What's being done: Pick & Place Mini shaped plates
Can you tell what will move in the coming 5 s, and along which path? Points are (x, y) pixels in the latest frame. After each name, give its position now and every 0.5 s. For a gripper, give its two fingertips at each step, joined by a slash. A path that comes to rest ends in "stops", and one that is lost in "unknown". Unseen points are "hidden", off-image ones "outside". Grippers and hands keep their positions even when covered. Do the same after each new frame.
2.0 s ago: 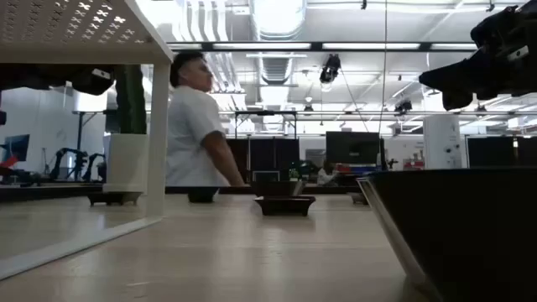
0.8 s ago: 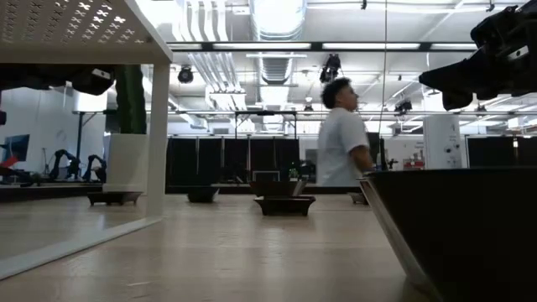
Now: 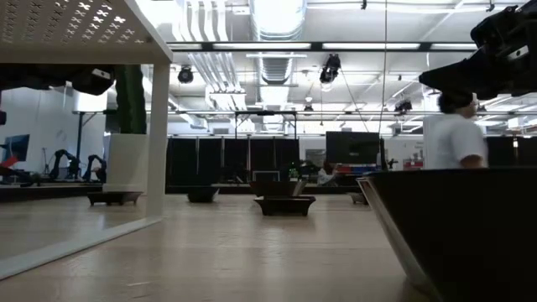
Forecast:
robot's left gripper: (108, 64)/(108, 64) (108, 64)/(108, 64) (108, 64)/(108, 64) (108, 63)/(108, 63) (122, 36)/(122, 36) (161, 68)/(161, 68) (199, 77)/(199, 77) (227, 86)/(231, 85) (244, 126)/(251, 124) (247, 159)/(255, 158) (251, 173)/(259, 171)
robot's right gripper: (422, 78)/(421, 79) (423, 74)/(421, 75) (425, 34)/(423, 36) (425, 28)/(424, 30) (425, 28)/(424, 30) (425, 29)/(424, 31) (424, 33)/(423, 35) stops

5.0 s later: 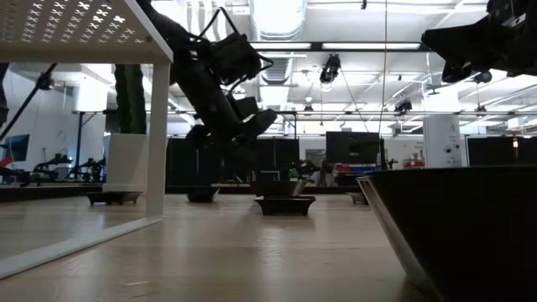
dark square mini dish: (278, 193) (278, 193) (279, 193) (277, 183) (252, 146) (221, 102) hidden hidden hidden hidden hidden
robot's left gripper: (251, 173)/(259, 171) (254, 182)/(262, 181) (257, 184)/(258, 183) (255, 175)/(255, 175) (241, 132)/(241, 132) (188, 73)/(188, 73) outside outside outside outside outside

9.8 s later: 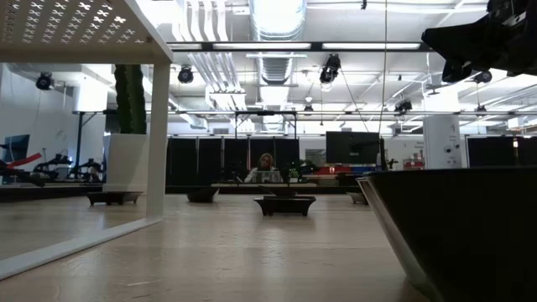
robot's left gripper: outside outside (102, 4)/outside (116, 48)/(119, 41) (112, 95)/(120, 91) (95, 133)/(103, 133) (87, 165)/(96, 164) (81, 186)/(90, 185) (87, 184)/(96, 184) (91, 194)/(100, 192) (92, 197)/(100, 196)

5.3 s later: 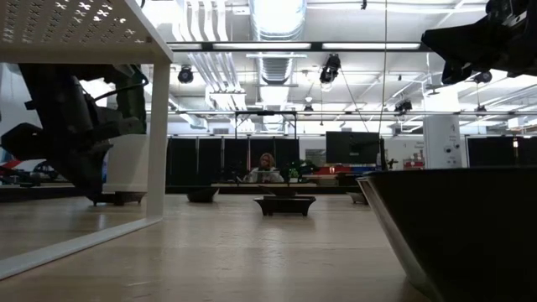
dark footed mini tray: (117, 198) (139, 161) (164, 88) hidden hidden hidden hidden hidden hidden hidden hidden
robot's left gripper: (95, 197)/(96, 197) (124, 149)/(124, 149) (143, 74)/(143, 74) (103, 12)/(103, 12) outside outside outside outside outside outside outside

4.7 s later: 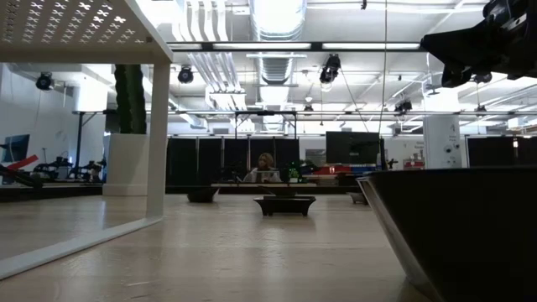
dark faceted mini dish: (201, 195) (201, 195) (201, 195) (201, 195) (201, 195) (201, 195) (201, 195) (201, 195) (199, 194) (200, 161) (187, 98)
robot's left gripper: outside outside outside (149, 55)/(150, 50) (172, 107)/(173, 107) (194, 154)/(193, 155) (194, 187)/(192, 189) (194, 192)/(192, 194) (195, 199)/(195, 199) (203, 164)/(203, 164) (178, 98)/(178, 98)
robot's right gripper: (423, 41)/(421, 42) (423, 41)/(421, 42) (420, 38)/(419, 39) (410, 40)/(409, 41) (394, 51)/(394, 52) stops

